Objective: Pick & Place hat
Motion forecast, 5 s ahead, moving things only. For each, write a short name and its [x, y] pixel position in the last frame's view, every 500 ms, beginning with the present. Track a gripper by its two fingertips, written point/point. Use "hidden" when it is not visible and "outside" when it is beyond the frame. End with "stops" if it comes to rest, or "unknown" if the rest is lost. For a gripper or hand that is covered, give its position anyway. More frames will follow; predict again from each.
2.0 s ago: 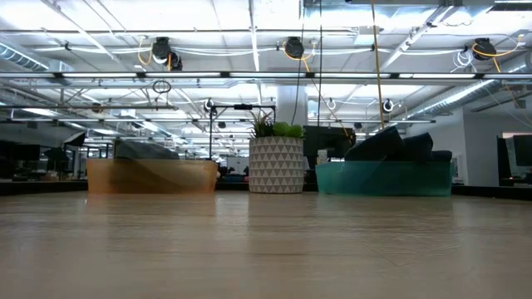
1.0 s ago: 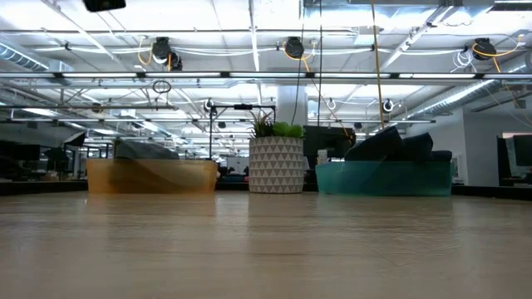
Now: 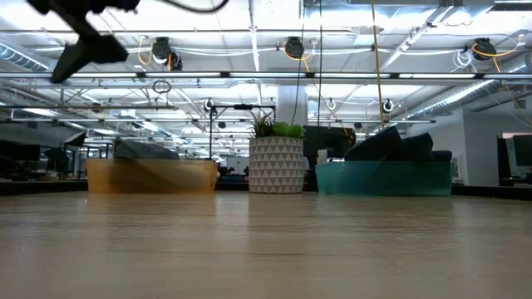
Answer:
gray baseball cap: hidden hidden hidden hidden hidden hidden hidden hidden [101, 153] [181, 99] [193, 67]
robot's left gripper: [48, 77]/outside outside outside outside outside outside outside [21, 155]/[20, 155] [133, 129]/[133, 129] [200, 72]/[200, 72] [201, 44]/[201, 44]

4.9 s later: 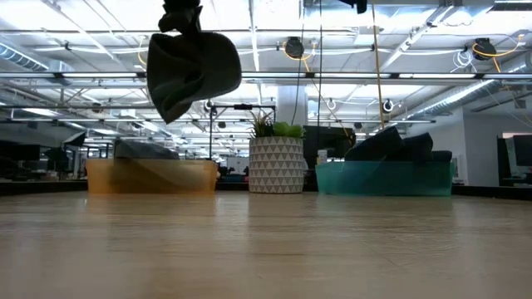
gray baseball cap: [191, 72] [198, 47] [208, 18] [230, 2] [243, 2] [254, 1] [265, 0] [280, 0] hidden hidden hidden
robot's left gripper: [203, 48]/[203, 48] [206, 26]/[206, 26] outside outside outside outside outside outside outside outside outside
robot's right gripper: outside outside/[305, 18] outside/[290, 12] outside outside outside outside outside outside outside outside

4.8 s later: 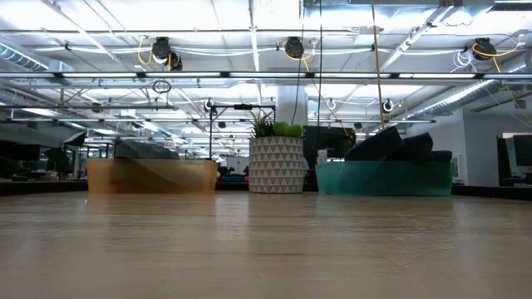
gray baseball cap: hidden hidden hidden hidden hidden hidden hidden hidden [239, 0] [196, 7] [176, 39]

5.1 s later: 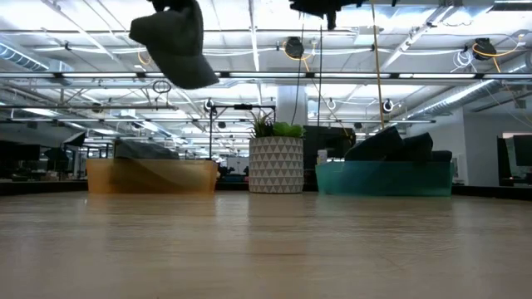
gray baseball cap: [174, 44] [180, 90] [169, 105] [167, 120] [164, 140] [152, 149] [150, 151] [150, 151] [150, 152] [151, 164] [151, 158]
robot's left gripper: [189, 2]/[189, 2] [187, 51]/[187, 51] [185, 66]/[186, 66] [184, 83]/[185, 82] [180, 114]/[181, 113] [145, 134]/[146, 134] [145, 125]/[161, 124] [179, 100]/[191, 93] [171, 130]/[175, 128] [154, 171]/[165, 176] [168, 134]/[181, 135]
robot's right gripper: outside/[292, 2] [291, 10]/[292, 15] [291, 10]/[292, 15] [290, 9]/[292, 14] [290, 9]/[292, 14] [290, 9]/[292, 14] [288, 6]/[290, 10] stops

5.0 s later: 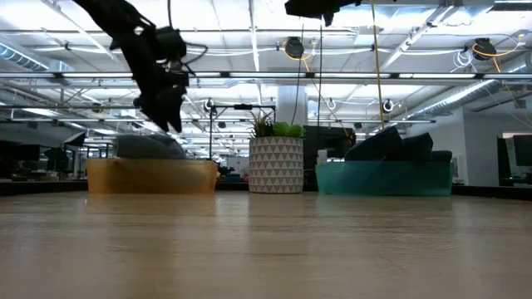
robot's left gripper: [168, 134]/[181, 135] [183, 78]/[193, 65] [168, 9]/outside outside outside outside [94, 0]/outside [118, 46]/[119, 41] [129, 61]/[130, 58] [141, 79]/[141, 75] [141, 96]/[142, 92]
robot's right gripper: [287, 7]/[288, 11] outside/[287, 7] outside/[286, 3] outside/[286, 0] [291, 6]/[292, 7] outside [361, 33]/[361, 33] [375, 50]/[375, 51] [383, 57]/[383, 58] [389, 85]/[389, 86] [393, 101]/[394, 101]

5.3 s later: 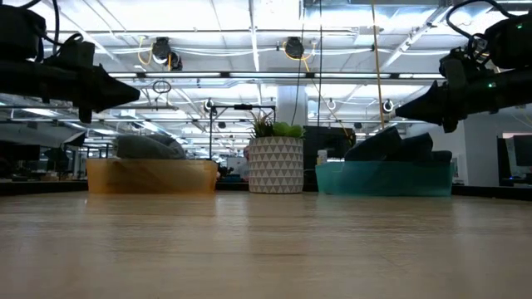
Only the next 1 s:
robot's right gripper: [399, 121]/[399, 122] [399, 123]/[399, 123] [394, 97]/[394, 97]

